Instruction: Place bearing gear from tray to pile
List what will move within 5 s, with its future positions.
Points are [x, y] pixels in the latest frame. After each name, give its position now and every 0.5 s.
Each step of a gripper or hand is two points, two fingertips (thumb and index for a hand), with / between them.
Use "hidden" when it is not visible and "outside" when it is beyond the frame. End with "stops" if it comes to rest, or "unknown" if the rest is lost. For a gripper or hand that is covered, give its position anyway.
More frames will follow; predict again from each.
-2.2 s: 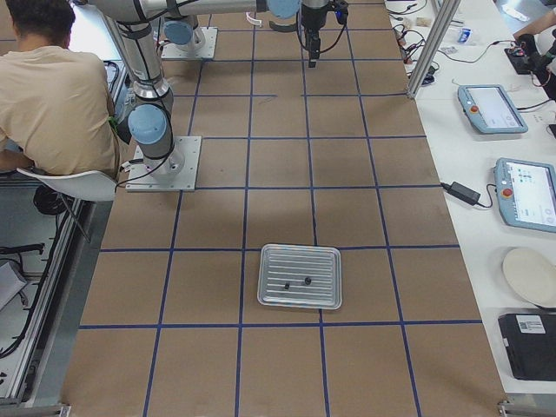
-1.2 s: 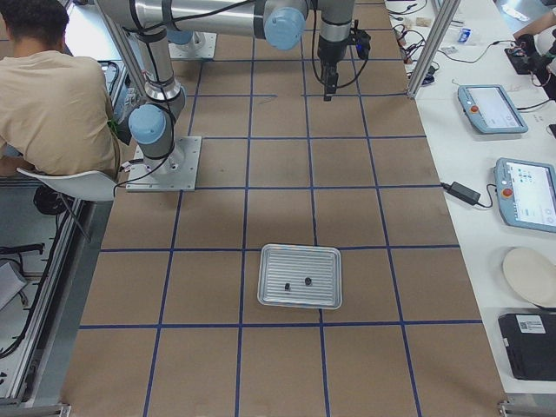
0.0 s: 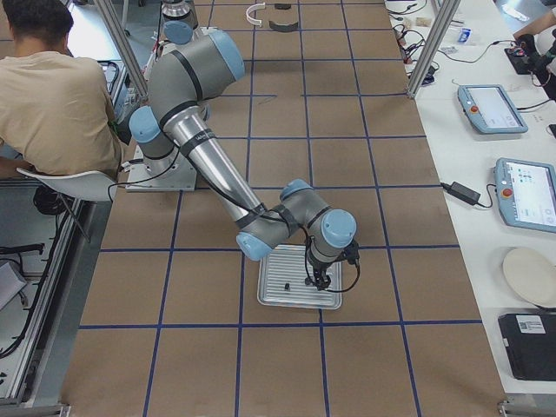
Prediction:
black bearing gear: [308, 281] [310, 283] [312, 286] [322, 273] [341, 246] [341, 202] [327, 148] [314, 93] [304, 84] [294, 85] [293, 85]
human hand on the right: outside outside [104, 97]/[111, 94] [104, 101]/[110, 98] [104, 110]/[108, 105] [97, 110]/[101, 106] [87, 106]/[91, 102] [77, 102]/[82, 97] [72, 105]/[80, 100] [70, 109]/[80, 104] [68, 108]/[79, 104]
robot's left gripper: outside outside outside outside outside outside outside outside outside outside/[302, 4] [301, 23]/[302, 35]
robot's right gripper: [309, 257]/[316, 284] [304, 262]/[311, 288] [305, 269]/[310, 288] [307, 275]/[309, 283] [324, 253]/[327, 260] [349, 174]/[351, 179] [336, 105]/[336, 109] [308, 79]/[308, 83] [293, 74]/[292, 83] [315, 83]/[316, 98] [330, 136]/[333, 154]

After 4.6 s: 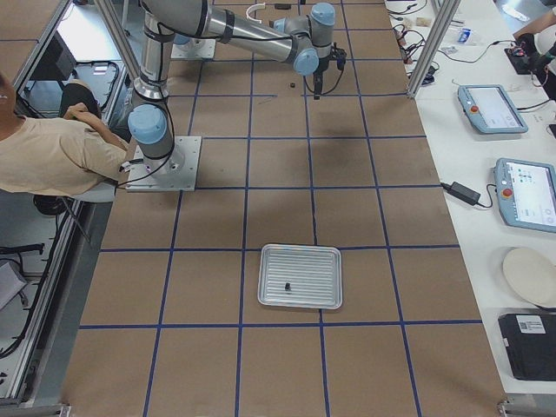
black bearing gear: [293, 85] [293, 85] [293, 85] [293, 85] [293, 85] [293, 85] [295, 79] [307, 48] [316, 25] hidden hidden
small black bearing gear: [287, 286] [287, 286] [287, 286] [287, 286] [287, 287] [287, 288] [291, 279] [314, 227] [326, 173] [312, 113] [301, 88]
human hand on the right: [69, 109]/[80, 104] [68, 107]/[79, 104] [66, 106]/[78, 103] [70, 106]/[84, 103] [73, 107]/[87, 105] [75, 107]/[90, 107] [77, 107]/[92, 108] [80, 105]/[94, 106] [83, 103]/[97, 105] [85, 101]/[98, 105] [87, 100]/[99, 106]
robot's left gripper: outside/[302, 6] [302, 27]/[302, 39] [298, 56]/[297, 68] [294, 69]/[293, 81] [296, 75]/[294, 86] [296, 79]/[295, 86] [296, 80]/[296, 83] [309, 57]/[308, 60] [318, 13]/[317, 16] outside outside/[296, 1]
robot's right gripper: [318, 87]/[318, 102] [330, 142]/[333, 161] [315, 204]/[315, 228] [297, 255]/[293, 282] [291, 270]/[287, 295] [286, 275]/[283, 294] [287, 281]/[286, 288] [310, 246]/[311, 253] [329, 163]/[331, 167] [311, 96]/[312, 100] [285, 74]/[285, 78]

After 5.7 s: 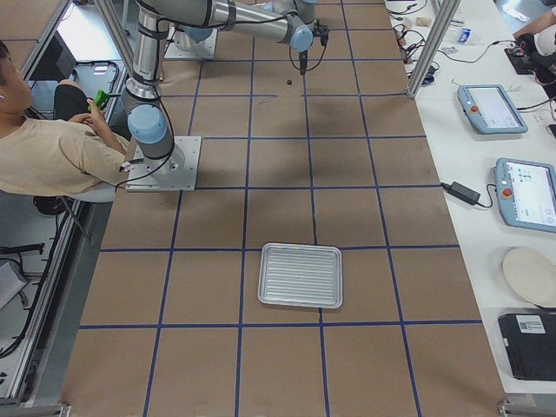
human hand on the right: [89, 100]/[100, 109] [91, 102]/[103, 107] [93, 103]/[106, 106] [102, 100]/[114, 103] [110, 98]/[120, 101] [112, 97]/[121, 101] [112, 98]/[123, 101] [113, 101]/[124, 101] stops
robot's left gripper: [287, 10]/[288, 12] [286, 15]/[286, 17] [290, 6]/[291, 14] outside/[310, 6] [310, 18]/[311, 31] [302, 47]/[302, 59] [296, 62]/[296, 74] [291, 69]/[291, 81] [291, 73]/[291, 84] [291, 79]/[291, 83] [303, 67]/[303, 70]
robot's right gripper: [301, 60]/[301, 73] [321, 46]/[324, 62] [305, 41]/[309, 58] [304, 55]/[309, 71] [302, 56]/[306, 72] [303, 55]/[308, 71] [304, 58]/[307, 75] stops

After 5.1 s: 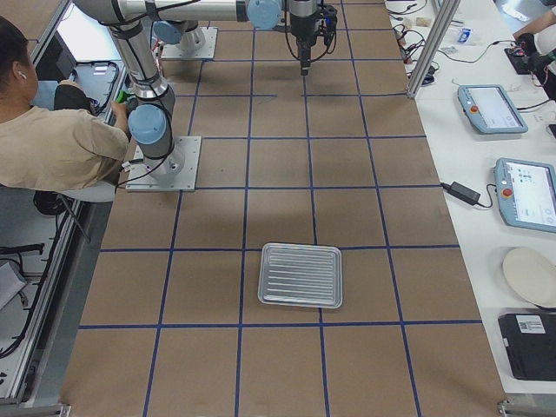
robot's left gripper: [307, 61]/[307, 64] [315, 26]/[315, 29] [307, 3]/[307, 6] outside/[295, 0] [289, 10]/[289, 12] [284, 14]/[284, 16] [283, 14]/[283, 16] [283, 13]/[282, 16] [286, 4]/[285, 12] outside outside

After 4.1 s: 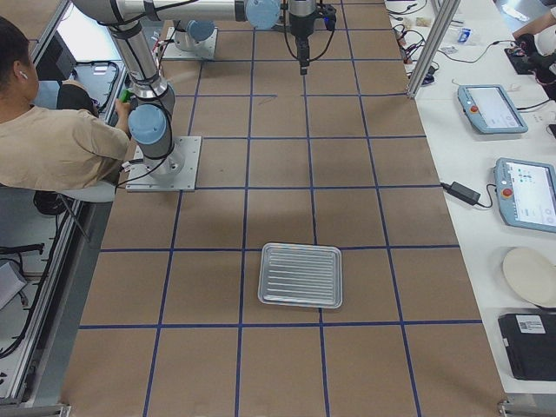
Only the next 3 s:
human hand on the right: [117, 101]/[128, 102] [111, 103]/[123, 103] [107, 106]/[119, 103] [117, 102]/[125, 102] [125, 98]/[130, 102] stops
robot's left gripper: outside/[287, 7] outside outside outside outside stops

